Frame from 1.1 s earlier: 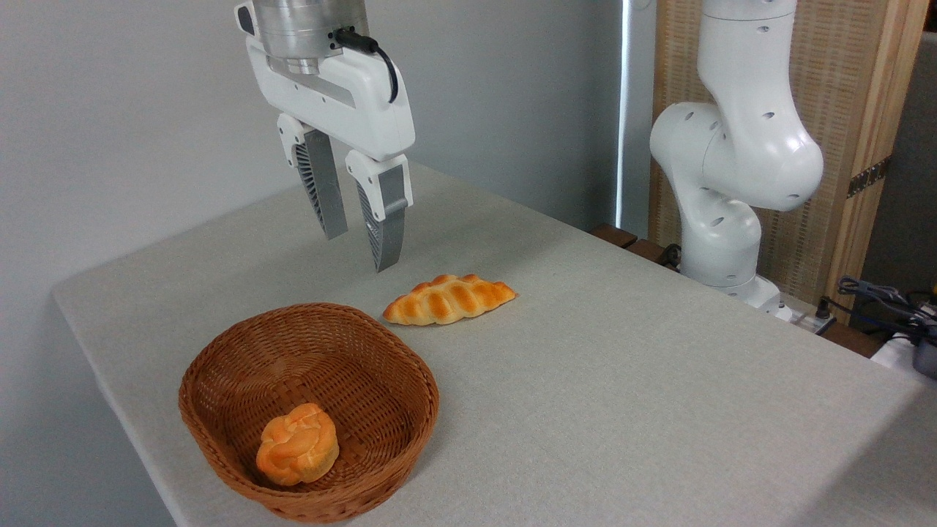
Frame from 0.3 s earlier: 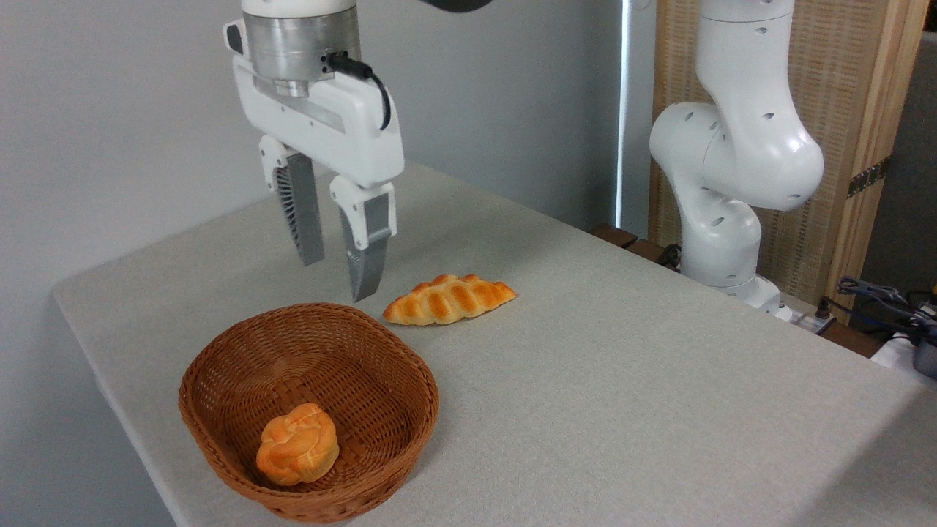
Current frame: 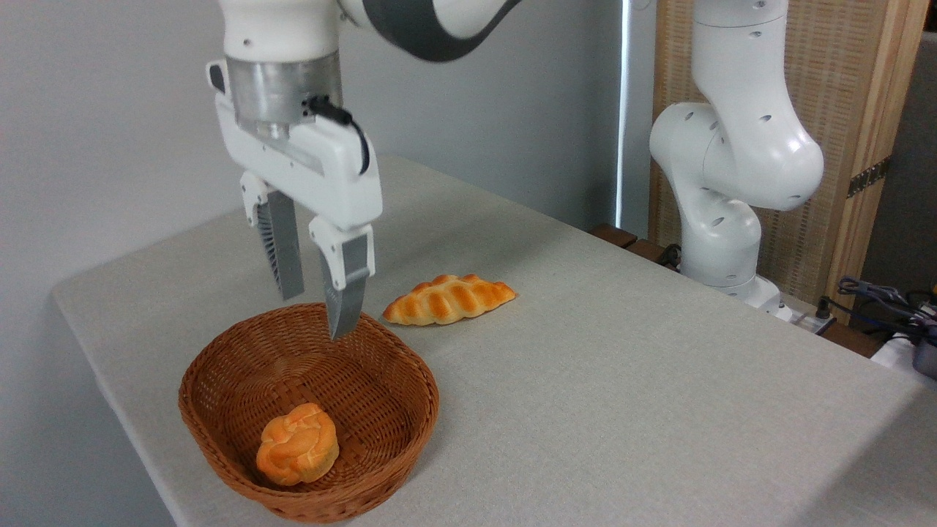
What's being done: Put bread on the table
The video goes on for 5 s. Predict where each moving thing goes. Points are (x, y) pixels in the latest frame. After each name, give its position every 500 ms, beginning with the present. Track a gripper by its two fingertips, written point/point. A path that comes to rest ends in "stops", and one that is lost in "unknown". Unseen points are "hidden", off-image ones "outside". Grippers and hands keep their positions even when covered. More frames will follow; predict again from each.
round knotted bread roll: (297, 445) (297, 446) (297, 446) (295, 444) (292, 442) (291, 442) (292, 431) (321, 373) (426, 293) (479, 300) (476, 312)
white gripper with gray fingers: (291, 297)/(340, 337) (283, 350)/(328, 393) (275, 402)/(317, 448) (274, 415)/(312, 460) (276, 419)/(306, 454) (279, 423)/(302, 448) (284, 418)/(297, 431) (313, 359)/(326, 370) (415, 279)/(429, 289) (467, 291)/(482, 302) (464, 302)/(480, 316)

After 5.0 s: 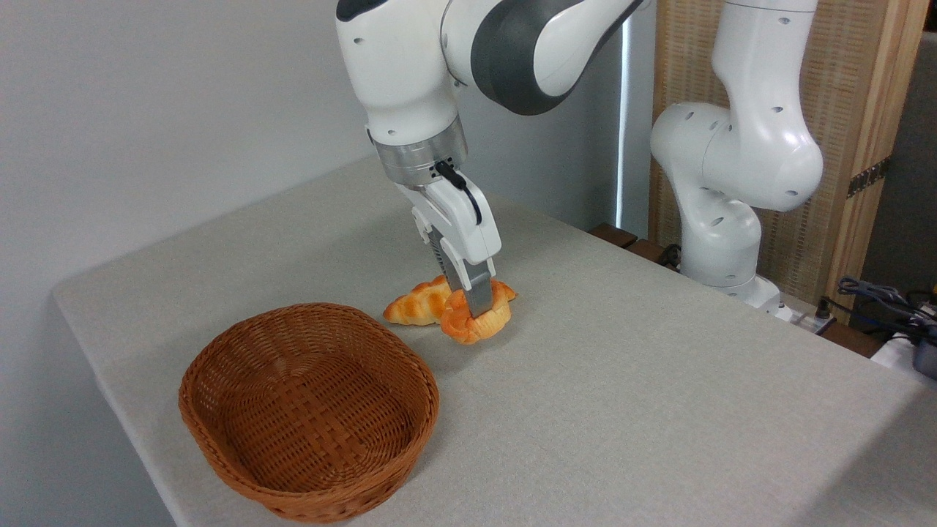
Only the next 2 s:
round knotted bread roll: (476, 312) (504, 341) (509, 347) stops
white gripper with gray fingers: (464, 302)/(480, 316) (456, 293)/(480, 320) (391, 242)/(423, 280) (341, 237)/(385, 273) (337, 244)/(385, 278)

